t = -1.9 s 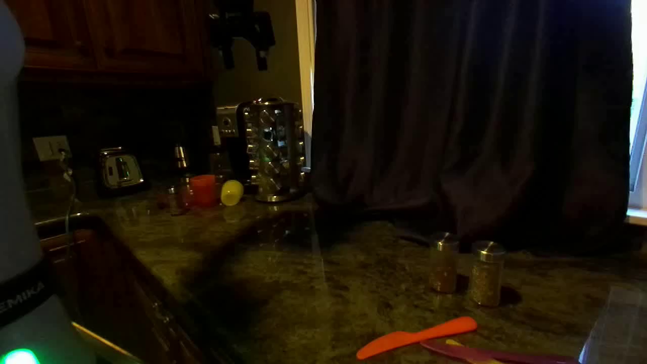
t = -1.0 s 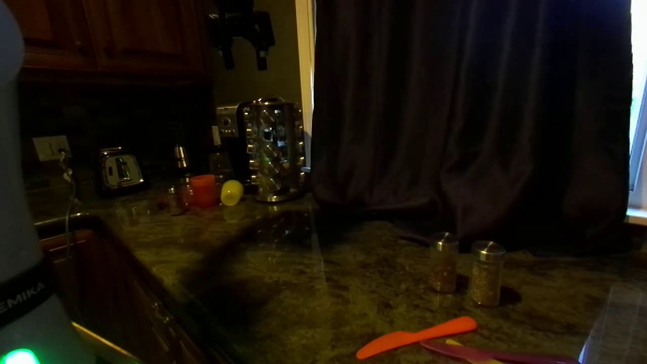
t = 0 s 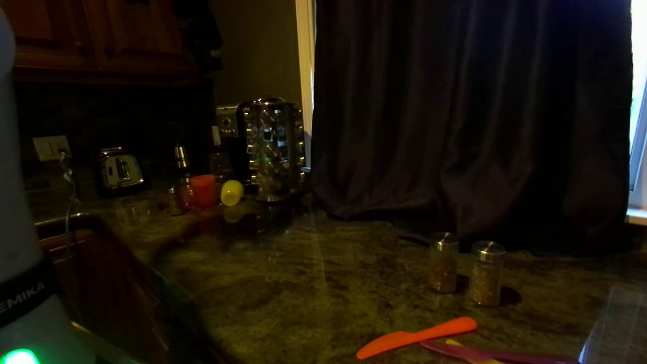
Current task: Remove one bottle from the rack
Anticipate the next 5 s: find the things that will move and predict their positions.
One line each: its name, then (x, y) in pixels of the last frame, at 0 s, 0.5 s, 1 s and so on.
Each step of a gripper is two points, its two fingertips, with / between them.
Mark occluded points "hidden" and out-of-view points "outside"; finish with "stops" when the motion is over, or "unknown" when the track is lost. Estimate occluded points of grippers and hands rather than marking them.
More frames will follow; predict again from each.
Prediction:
gripper: (220, 70)/(207, 73) (200, 70)/(191, 72) (185, 83)/(179, 86) (178, 97)/(172, 100) (180, 97)/(174, 100) (184, 96)/(178, 100) (193, 110)/(186, 111) (201, 126)/(197, 125) (211, 126)/(207, 124) (221, 122)/(216, 122) (229, 128)/(224, 128)

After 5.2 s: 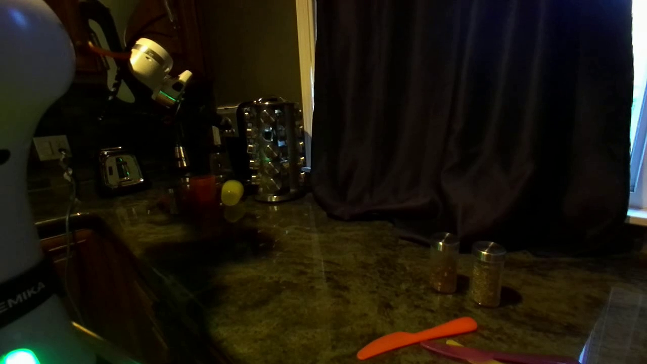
gripper: (232, 127)/(227, 128) (237, 127)/(232, 128) (240, 129)/(236, 130) (246, 131)/(243, 131) (248, 131)/(245, 131) (251, 131)/(248, 131) (250, 131)/(248, 131) (246, 131)/(244, 130) stops

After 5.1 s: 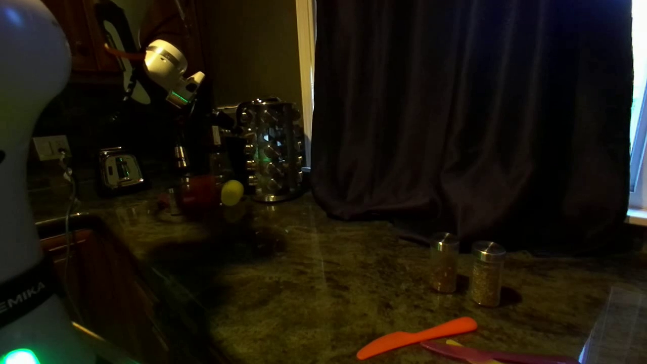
chrome revolving spice rack: (274, 151) (273, 151) (272, 151) (270, 151) (269, 151) (266, 151) stops
gripper: (242, 130)/(238, 131) (241, 131)/(237, 131) (241, 131)/(236, 132) (238, 132)/(233, 132) (236, 133)/(231, 132) (233, 132)/(228, 132) (229, 132)/(224, 131) stops

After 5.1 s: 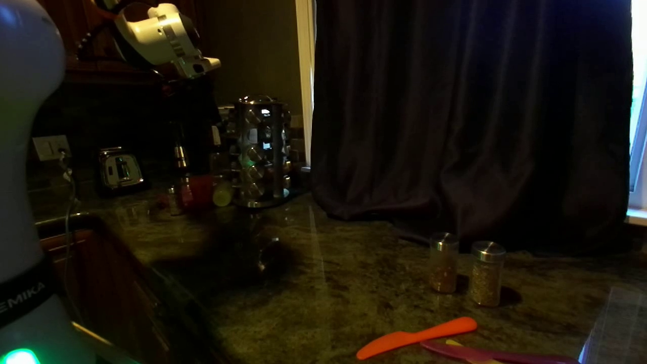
chrome revolving spice rack: (261, 153) (258, 153) (254, 154) (251, 154) (250, 154) (249, 154) (246, 154) (249, 154) (254, 154) (252, 154) (248, 155)

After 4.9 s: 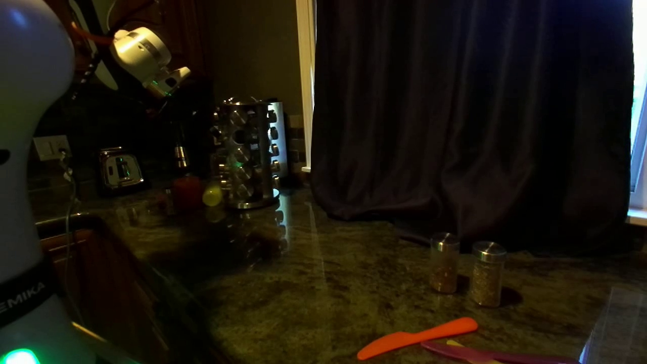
chrome revolving spice rack: (248, 155) (247, 155) (245, 155) (242, 155) (242, 155) (242, 155) (242, 155) (240, 155) (237, 155) stops
gripper: (221, 134)/(219, 133) (217, 134)/(216, 134) (210, 134)/(207, 133) (206, 135)/(202, 134) (206, 134)/(201, 134) (205, 134)/(201, 133) (204, 134)/(201, 132) (203, 133)/(200, 130) (197, 134)/(193, 131) (180, 107)/(176, 103) (181, 108)/(175, 104)

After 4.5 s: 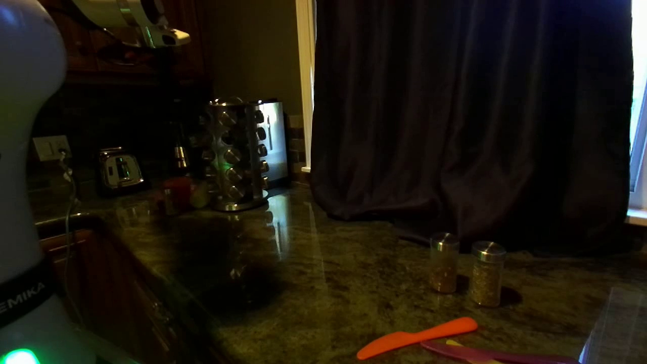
gripper: (181, 108)/(176, 104) (181, 107)/(175, 103) (180, 106)/(168, 105) (179, 121)/(168, 118) (189, 138)/(181, 135) (193, 139)/(186, 136) (198, 140)/(192, 137) (203, 144)/(200, 142) (203, 143)/(200, 141) (200, 142)/(197, 140) (198, 141)/(194, 139)

